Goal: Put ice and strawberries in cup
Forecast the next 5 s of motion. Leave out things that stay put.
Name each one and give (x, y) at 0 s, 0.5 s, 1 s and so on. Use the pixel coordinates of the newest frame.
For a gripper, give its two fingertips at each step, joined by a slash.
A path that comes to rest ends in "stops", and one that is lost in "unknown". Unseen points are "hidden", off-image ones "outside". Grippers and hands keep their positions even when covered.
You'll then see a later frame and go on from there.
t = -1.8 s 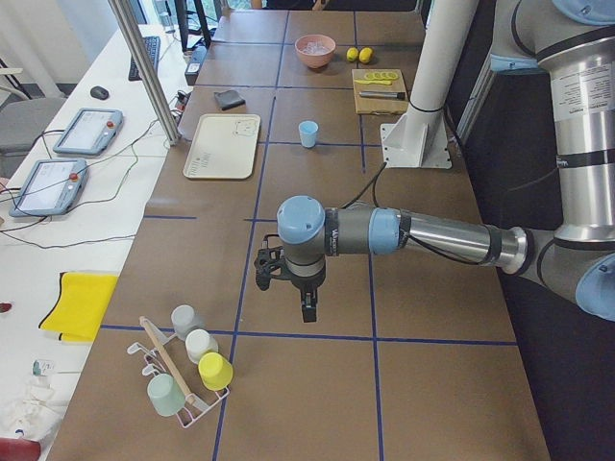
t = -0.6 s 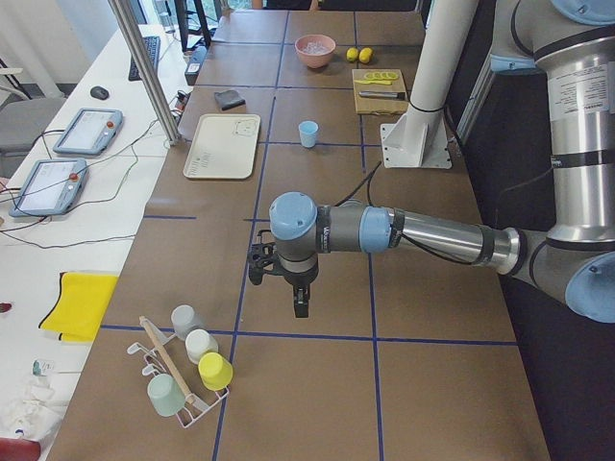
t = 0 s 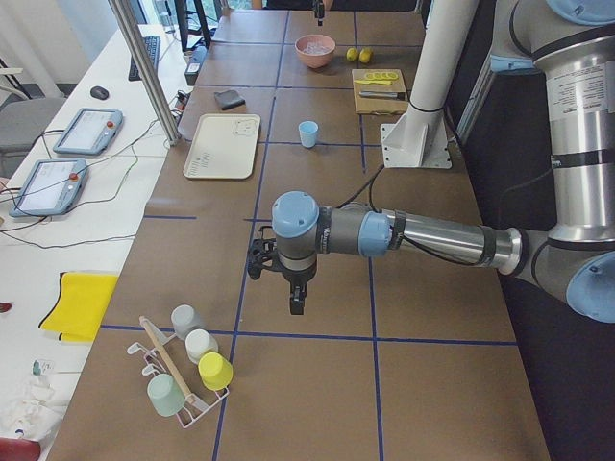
clear ice cube: (319, 46) (319, 46) (319, 46) (319, 46) (319, 46) (319, 46) (319, 46) (319, 46) (319, 46) (318, 38) (317, 27)
robot's right gripper: (320, 28)/(317, 20) (325, 39)/(321, 31) (324, 42)/(320, 34) (321, 45)/(317, 36) (322, 47)/(318, 39) (322, 48)/(319, 41) (322, 49)/(319, 43) (320, 49)/(318, 45) (319, 48)/(318, 46) (319, 36)/(318, 34) (316, 28)/(315, 27)

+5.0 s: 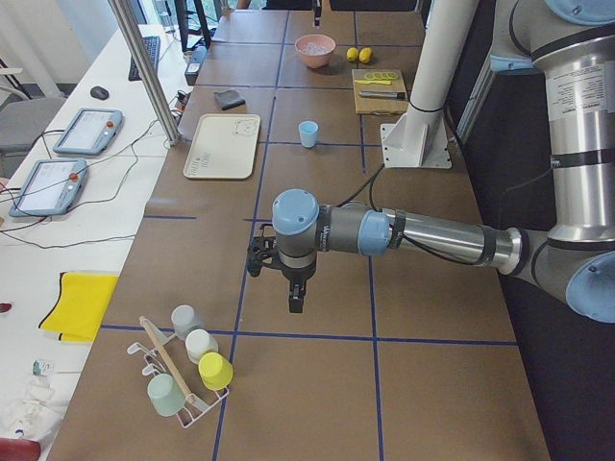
clear ice cube: (317, 26) (311, 62) (304, 98) (303, 119) (307, 126) hidden hidden hidden hidden hidden hidden
robot's right gripper: (316, 28)/(316, 26) (307, 64)/(307, 63) (300, 104)/(301, 102) (304, 122)/(305, 120) (305, 125)/(307, 121) (297, 104)/(301, 99) (291, 57)/(295, 54) (306, 43)/(308, 38) (310, 43)/(314, 36) (309, 49)/(315, 41) (310, 52)/(316, 44)

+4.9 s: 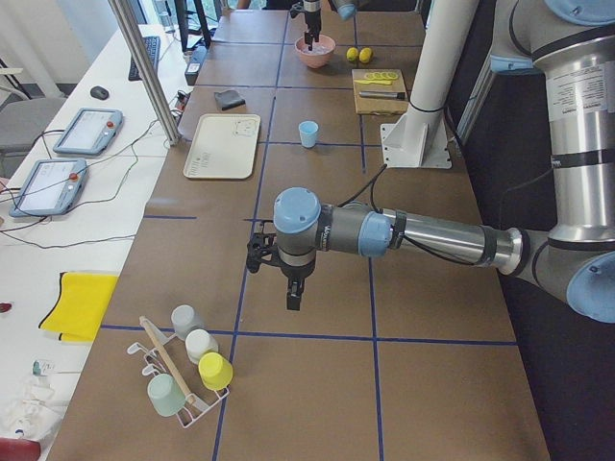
clear ice cube: (314, 51) (314, 51) (314, 51) (314, 51) (314, 51) (314, 51) (312, 64) (311, 77) (309, 91) (309, 106) (309, 118)
robot's right gripper: (310, 52)/(316, 44) (311, 53)/(316, 45) (312, 54)/(317, 47) (313, 55)/(317, 49) (314, 54)/(316, 51) (314, 54)/(316, 51) (312, 50)/(314, 47) (305, 57)/(306, 54) (309, 99)/(312, 97) (309, 116)/(313, 113) (308, 119)/(311, 117)

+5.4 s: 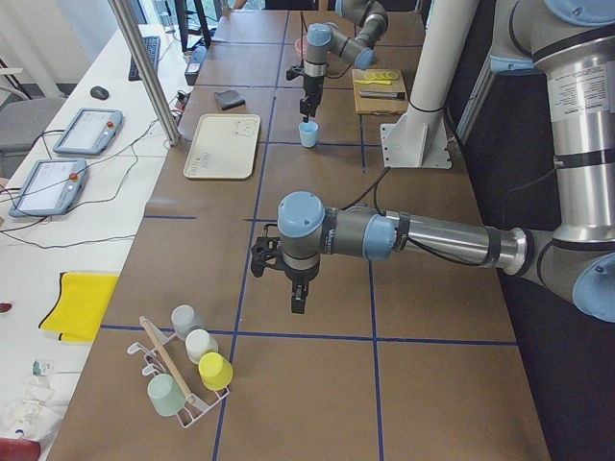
robot's right gripper: (305, 123)/(311, 118) (301, 113)/(311, 107) (301, 76)/(309, 69) (308, 56)/(310, 46) (310, 43)/(307, 32) (307, 47)/(303, 36) (307, 49)/(304, 39) (309, 51)/(307, 42) (310, 52)/(309, 43) stops

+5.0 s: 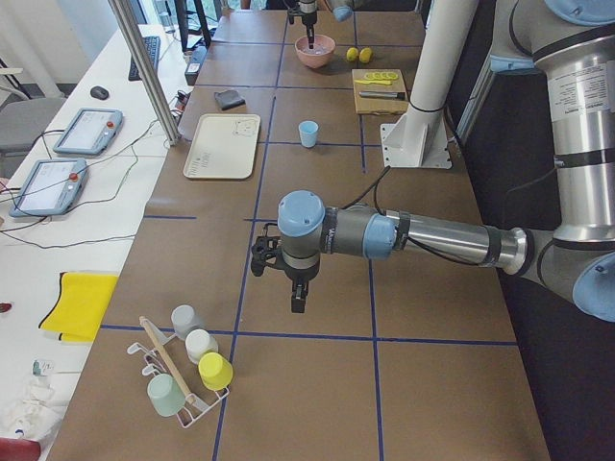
clear ice cube: (311, 49) (310, 61) (308, 72) (307, 88) (307, 109) (307, 125) (307, 127) (307, 129) hidden hidden hidden
robot's left gripper: (300, 308)/(304, 275) (300, 307)/(304, 275) (300, 307)/(304, 274) (300, 308)/(304, 275) (300, 308)/(305, 275) (300, 308)/(304, 275) (300, 308)/(305, 275) (300, 308)/(304, 275) (300, 301)/(305, 270) (304, 286)/(308, 258) (290, 283)/(295, 257)
robot's right gripper: (311, 50)/(310, 47) (310, 40)/(310, 37) (305, 61)/(306, 59) (309, 97)/(310, 95) (308, 117)/(309, 115) (306, 127)/(307, 125) (306, 130)/(308, 126) (305, 124)/(309, 117) (303, 75)/(310, 71) (304, 40)/(308, 35) (313, 24)/(312, 17)

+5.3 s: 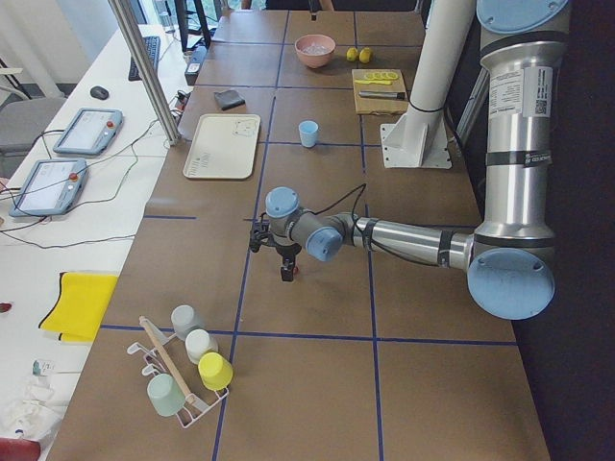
red strawberry: (293, 270) (293, 270) (293, 270) (293, 267) (294, 261) (295, 255) hidden hidden hidden hidden hidden
robot's left gripper: (290, 279)/(295, 254) (291, 277)/(295, 254) (291, 279)/(295, 258) (290, 280)/(293, 260) (291, 276)/(293, 267) (293, 260)/(295, 253) (289, 204)/(289, 197) (307, 148)/(306, 141) (308, 127)/(307, 120) (308, 125)/(307, 118) (308, 127)/(305, 110)

